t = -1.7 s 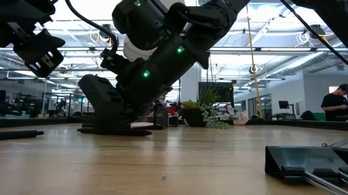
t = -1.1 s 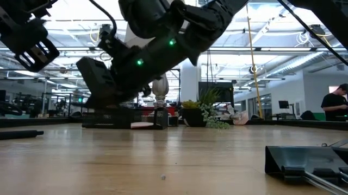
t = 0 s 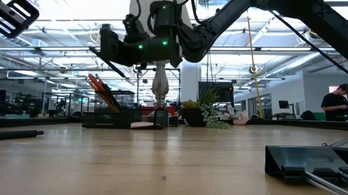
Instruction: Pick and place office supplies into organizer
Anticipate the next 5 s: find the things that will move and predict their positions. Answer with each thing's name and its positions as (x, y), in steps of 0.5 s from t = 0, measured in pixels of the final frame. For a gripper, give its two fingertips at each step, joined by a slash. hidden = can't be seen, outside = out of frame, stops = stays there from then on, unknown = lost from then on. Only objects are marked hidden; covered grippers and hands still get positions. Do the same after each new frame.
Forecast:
black pen: (108, 62) (105, 67) (102, 71) (99, 75) (105, 77) (112, 93) (114, 97) stops
robot's left gripper: outside outside outside outside outside outside outside outside outside (50, 15)/outside (60, 21)/outside
robot's right gripper: (101, 55)/(103, 56) (109, 58)/(110, 58) (109, 58)/(110, 59) (93, 66)/(95, 67) (99, 69)/(100, 69) (100, 71)/(103, 71) (87, 64)/(93, 65) (66, 52)/(71, 50) (128, 25)/(132, 26) (250, 61)/(247, 74) outside/(329, 105)

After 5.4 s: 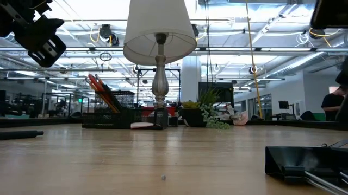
black binder clip: (333, 152) (333, 152) hidden (283, 145) (235, 135) (225, 134) (240, 134) (218, 120) (196, 106) (169, 93) (122, 88)
robot's left gripper: (60, 23)/outside (59, 27)/(37, 1) (59, 27)/(37, 1) (61, 28)/(41, 3) (61, 28)/(40, 3) (61, 33)/(39, 9) (60, 34)/(39, 10) (60, 34)/(39, 10) (60, 34)/(39, 10) (51, 31)/(26, 4) outside
robot's right gripper: (347, 100)/(336, 112) (344, 160)/(335, 158) outside (295, 167)/(293, 160) (232, 141)/(237, 138) (220, 132)/(226, 131) (252, 144)/(254, 142) (273, 145)/(271, 141) (225, 121)/(225, 121) (169, 85)/(169, 85) (125, 82)/(125, 82)

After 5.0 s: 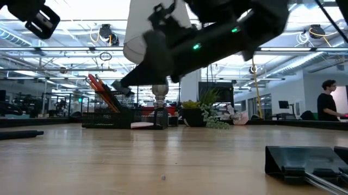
black binder clip: (122, 88) (114, 94) hidden hidden hidden hidden hidden hidden hidden hidden hidden
robot's left gripper: outside outside outside outside outside outside outside (64, 16)/outside (66, 26)/(52, 8) (66, 32)/(52, 14) (67, 38)/(54, 21)
robot's right gripper: (125, 82)/(125, 82) (108, 89)/(108, 89) (114, 92)/(114, 92) (113, 90)/(115, 89) (109, 89)/(111, 89) (90, 86)/(93, 85) (90, 96)/(93, 96) (117, 88)/(125, 98) (234, 61)/(219, 76) (308, 132)/(277, 141) (302, 163)/(274, 163)

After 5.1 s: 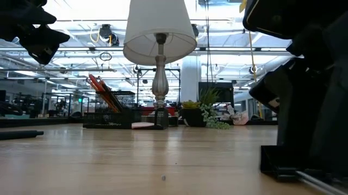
large black binder clip: (301, 166) (234, 156) (185, 137) (148, 114) (112, 90) (108, 87) hidden hidden hidden hidden hidden
robot's left gripper: (67, 38)/(54, 21) (71, 39)/(59, 23) (71, 39)/(59, 23) (63, 34)/(48, 16) (35, 3)/outside outside outside outside outside outside (37, 24)/outside
robot's right gripper: (297, 163)/(273, 162) (235, 146)/(235, 145) (171, 114)/(171, 114) (132, 78)/(132, 78) (113, 72)/(113, 72) (116, 79)/(116, 79) (122, 84)/(122, 84) (120, 87)/(121, 86) (105, 87)/(107, 86) (73, 68)/(76, 69) (92, 37)/(97, 41)

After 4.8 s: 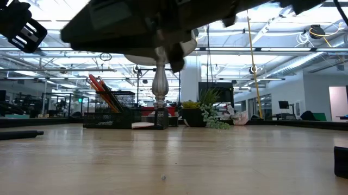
robot's left gripper: (25, 6)/outside (29, 72)/(13, 52) (55, 55)/(43, 34) (63, 62)/(53, 43) (69, 96)/(65, 83) (60, 105)/(60, 99) (29, 122)/(29, 119) (28, 126)/(28, 120) (35, 129)/(35, 126) (35, 142)/(35, 143) (20, 141)/(19, 143)
robot's right gripper: (68, 43)/(74, 47) outside outside (232, 20)/(231, 21) (262, 36)/(261, 37) (259, 42)/(259, 42) stops

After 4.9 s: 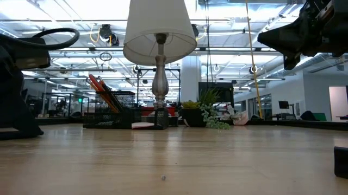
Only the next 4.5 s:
black marker pen: (20, 134) (14, 133) (21, 132) (44, 109) (67, 87) (86, 66) (101, 53) (106, 49) (105, 41) (104, 33)
robot's left gripper: (24, 143)/(23, 145) (12, 139)/(11, 140) (37, 129)/(37, 129) (67, 111)/(68, 112) (93, 67)/(96, 67) (94, 41)/(96, 41) (123, 30)/(125, 29) (124, 49)/(126, 48) (133, 39)/(133, 37) (133, 2)/outside

